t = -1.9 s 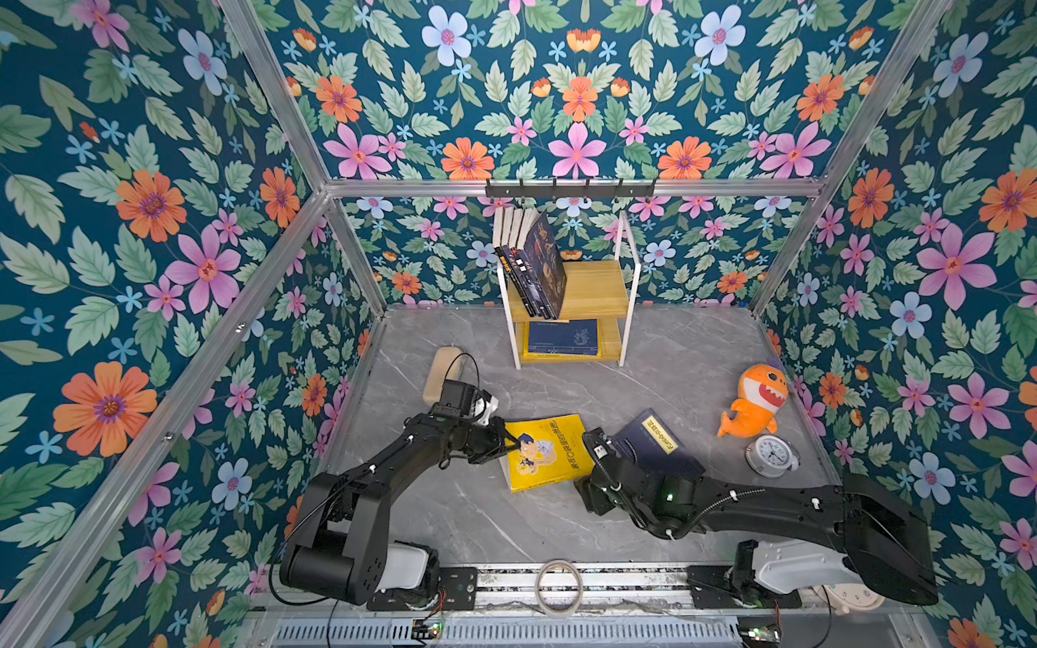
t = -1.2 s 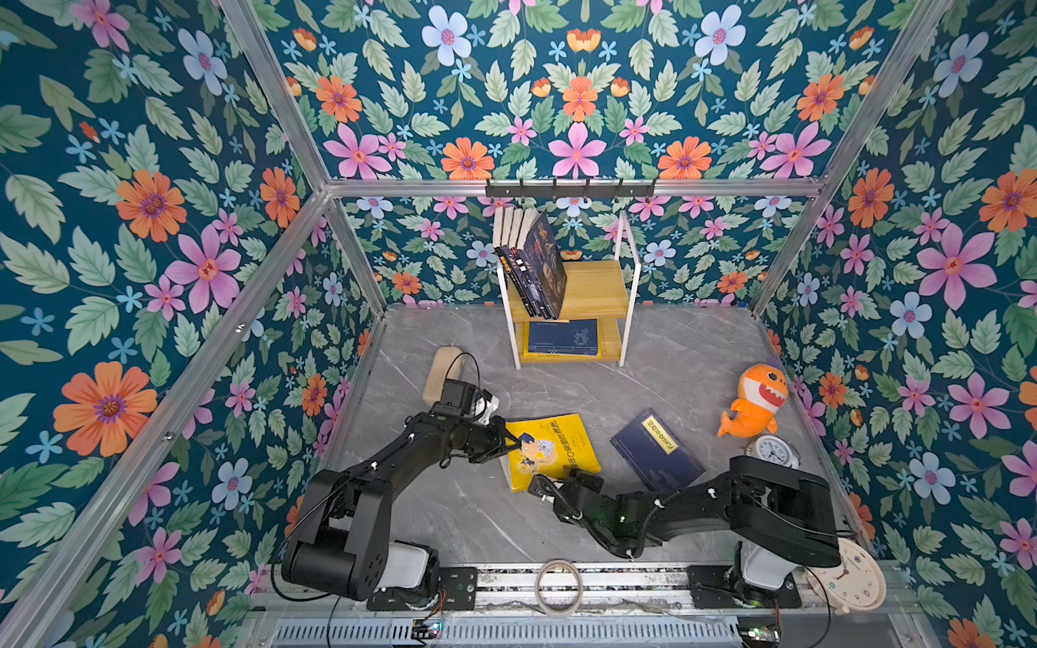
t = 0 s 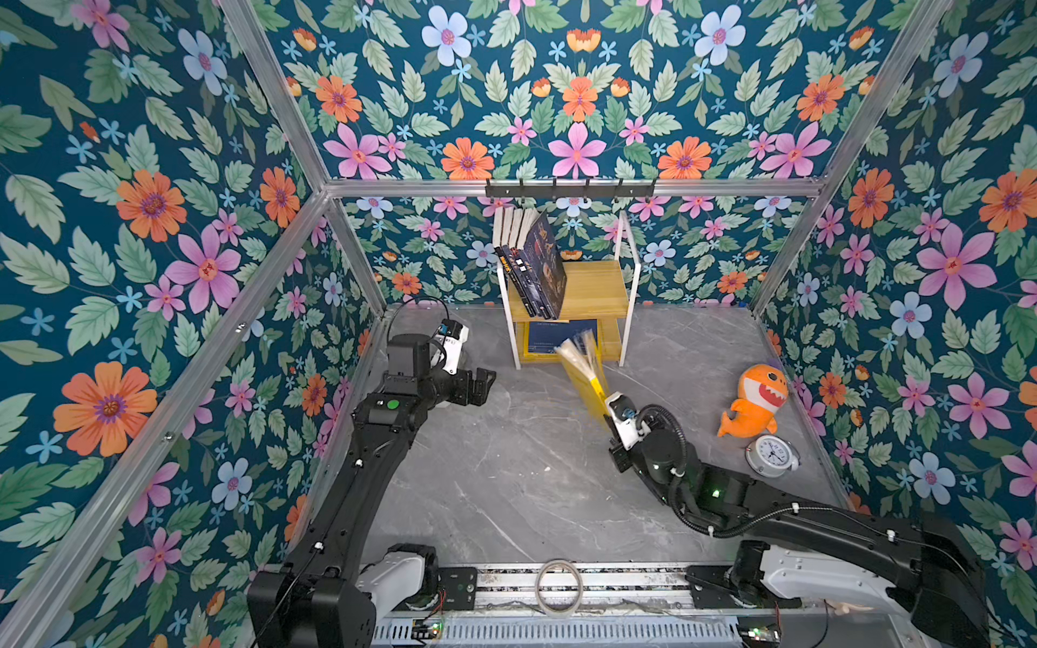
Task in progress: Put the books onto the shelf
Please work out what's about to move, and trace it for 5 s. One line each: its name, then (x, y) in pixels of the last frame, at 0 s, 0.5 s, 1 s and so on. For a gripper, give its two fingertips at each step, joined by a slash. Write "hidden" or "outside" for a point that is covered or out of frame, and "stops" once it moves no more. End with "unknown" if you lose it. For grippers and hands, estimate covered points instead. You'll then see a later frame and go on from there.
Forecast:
yellow book: (585, 374) (587, 324) (588, 273) (586, 239) (568, 250) (554, 258) stops
robot's left gripper: (458, 366)/(495, 375) (456, 376)/(494, 388) (435, 377)/(472, 386) (439, 381)/(474, 392) (442, 380)/(476, 393) (441, 382)/(475, 394) (432, 382)/(467, 391) stops
robot's right gripper: (604, 417)/(608, 415) (619, 333)/(624, 332) (601, 274)/(605, 274) (566, 261)/(570, 260) (567, 284)/(571, 283) (552, 289)/(556, 287) (541, 299)/(558, 289) (546, 314)/(574, 295) (550, 315)/(570, 298) stops

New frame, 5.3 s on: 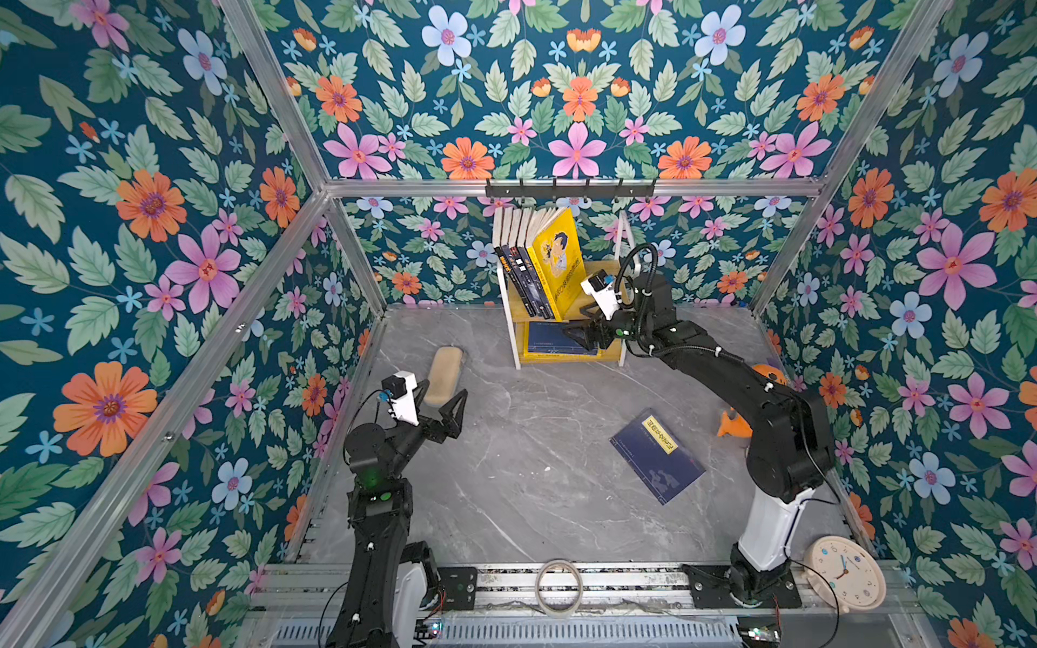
navy book with yellow label: (658, 455) (658, 455) (658, 455) (658, 455) (658, 455) (658, 455) (655, 454) (614, 439) (575, 437) (560, 437) (557, 434)
robot's left gripper: (428, 381)/(464, 390) (438, 381)/(472, 390) (449, 382)/(480, 389) (455, 392)/(485, 393) (462, 398)/(492, 398) (473, 394)/(503, 398) (490, 400)/(519, 409) (492, 410)/(521, 415) (507, 421)/(534, 420) (519, 431)/(538, 428) (527, 422)/(533, 421)
robot's right gripper: (563, 329)/(580, 310) (607, 366)/(633, 361) (650, 429)/(681, 442) (671, 442)/(701, 459) (651, 452)/(677, 465) (659, 462)/(688, 482) (664, 468)/(693, 489) (628, 436)/(656, 448) (584, 427)/(611, 435) (570, 427)/(596, 435) (569, 427)/(595, 434)

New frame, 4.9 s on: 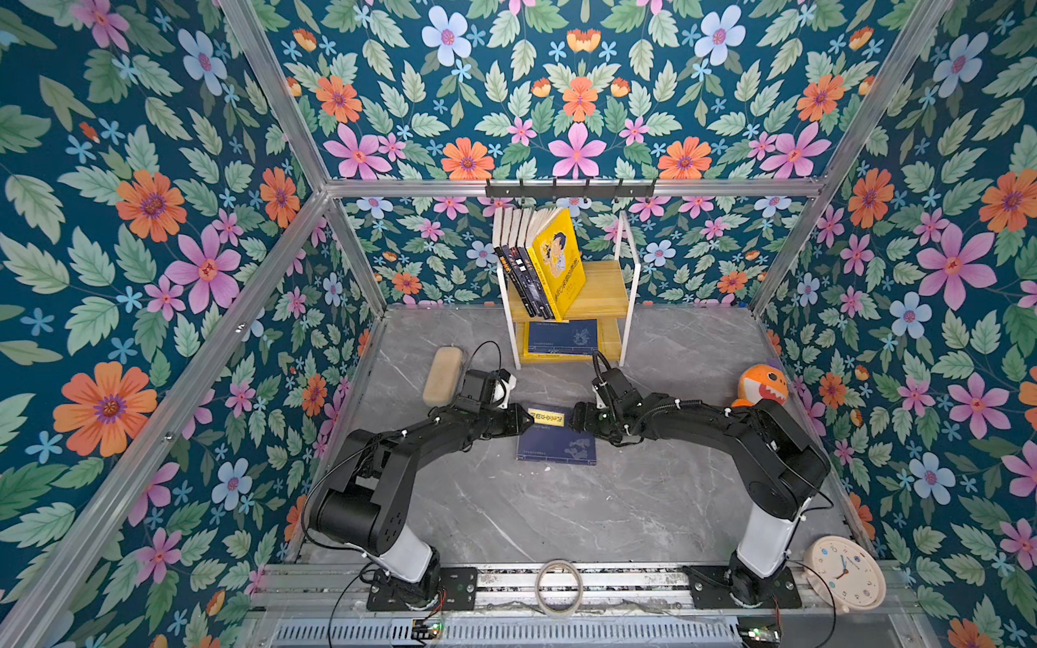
navy book with yellow label: (557, 434) (556, 432) (555, 430) (553, 427) (551, 415) (554, 382) (566, 345) (574, 341) (570, 339) (565, 335) (564, 334)
robot's left gripper: (526, 423)/(533, 421) (527, 418)/(529, 417) (528, 416)/(529, 416) (528, 416)/(529, 416) (500, 405)/(511, 402) (451, 396)/(467, 391) (438, 390)/(463, 384) stops
robot's right gripper: (569, 427)/(595, 434) (585, 439)/(615, 444) (562, 473)/(584, 444) (551, 460)/(566, 432) (560, 439)/(561, 437) (566, 404)/(567, 402) (574, 364)/(575, 362) (578, 347)/(579, 344) (575, 356)/(576, 353) (572, 341)/(572, 339) (568, 342)/(568, 339)

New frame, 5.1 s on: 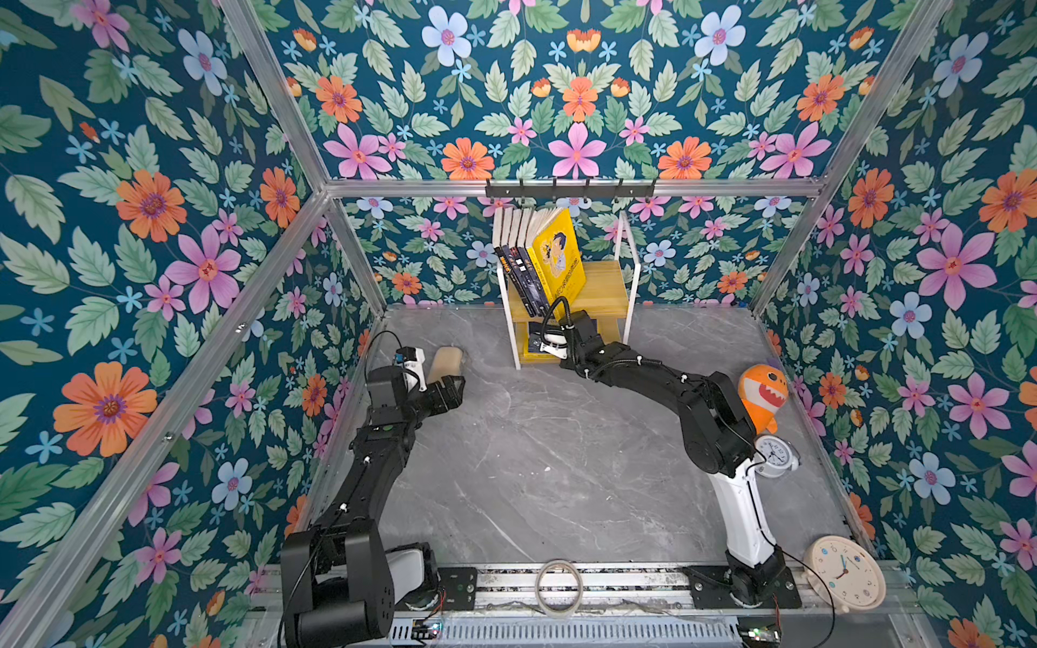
robot's right gripper: (568, 343)/(569, 340) (571, 340)/(572, 338) (567, 357)/(569, 345) (576, 359)/(581, 339) (576, 359)/(581, 343) (576, 351)/(580, 340) (565, 357)/(568, 345) (563, 350)/(565, 344) (565, 352)/(568, 343) (584, 351)/(586, 343) (587, 348)/(590, 341)

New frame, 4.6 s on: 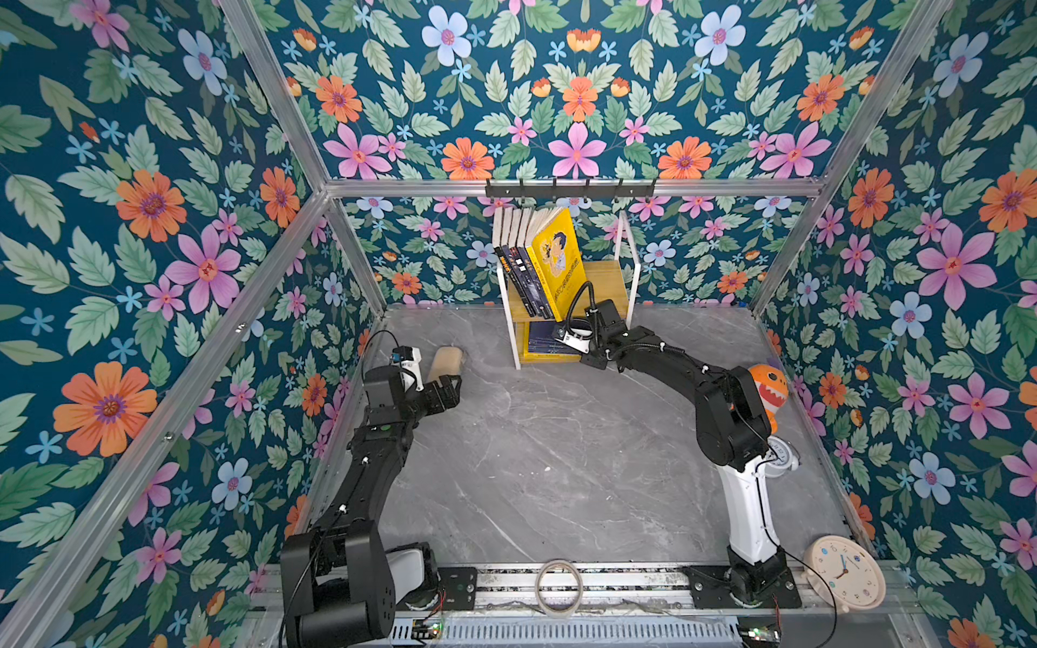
robot's left gripper: (428, 387)/(459, 379) (426, 386)/(457, 378) (426, 387)/(457, 378) (425, 387)/(456, 379) (425, 387)/(456, 379) (426, 386)/(459, 378) (445, 355)/(471, 350) (480, 323)/(497, 318) (514, 321)/(527, 317) (522, 323)/(532, 319) (524, 323)/(532, 319)
robot's right gripper: (585, 349)/(588, 342) (585, 350)/(588, 341) (548, 370)/(556, 346) (537, 357)/(544, 335) (537, 366)/(540, 354) (558, 358)/(566, 346) (643, 325)/(644, 325) (641, 304)/(641, 304) (618, 319)/(618, 320) (604, 326)/(604, 327) (600, 327)/(600, 328)

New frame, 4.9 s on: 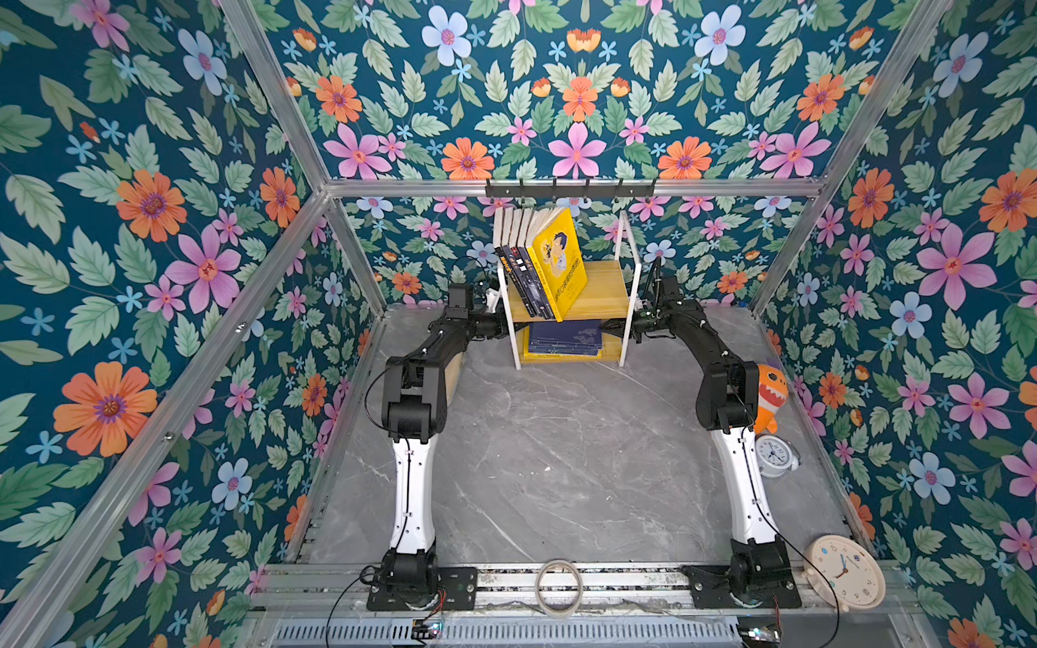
robot's left gripper: (523, 323)/(532, 319) (524, 324)/(532, 320) (524, 325)/(533, 320) (524, 325)/(532, 320) (516, 324)/(524, 320) (450, 341)/(477, 334) (428, 403)/(464, 403) (420, 394)/(457, 395) (415, 391)/(454, 391) (415, 393)/(453, 392) (411, 400)/(450, 399)
robot's right gripper: (600, 327)/(600, 327) (611, 322)/(611, 323) (604, 327)/(605, 328) (600, 328)/(601, 329) (610, 330)/(610, 331) (661, 340)/(677, 350) (686, 402)/(723, 408) (698, 408)/(739, 411) (691, 406)/(729, 409) (699, 395)/(737, 403) (699, 396)/(738, 404)

